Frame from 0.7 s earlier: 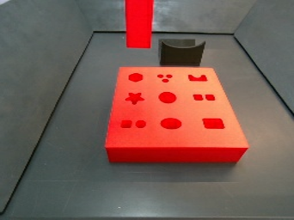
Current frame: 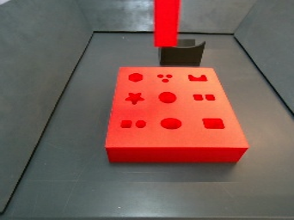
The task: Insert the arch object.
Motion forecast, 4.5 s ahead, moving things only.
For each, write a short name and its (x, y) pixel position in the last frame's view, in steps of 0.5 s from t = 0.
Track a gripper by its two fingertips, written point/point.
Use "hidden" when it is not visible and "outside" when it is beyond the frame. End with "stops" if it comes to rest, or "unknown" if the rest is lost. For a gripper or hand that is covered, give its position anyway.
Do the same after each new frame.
red arch peg: (167, 9) (185, 20) (197, 29) (204, 31) (209, 33) (209, 36) (205, 40) (203, 44) (202, 47) (202, 49)
gripper: outside outside outside outside/(193, 1) (225, 5)/(203, 7) (222, 9)/(201, 10) (218, 15)/(197, 17) (219, 22)/(198, 23) (215, 30)/(196, 31) (214, 42)/(195, 42)

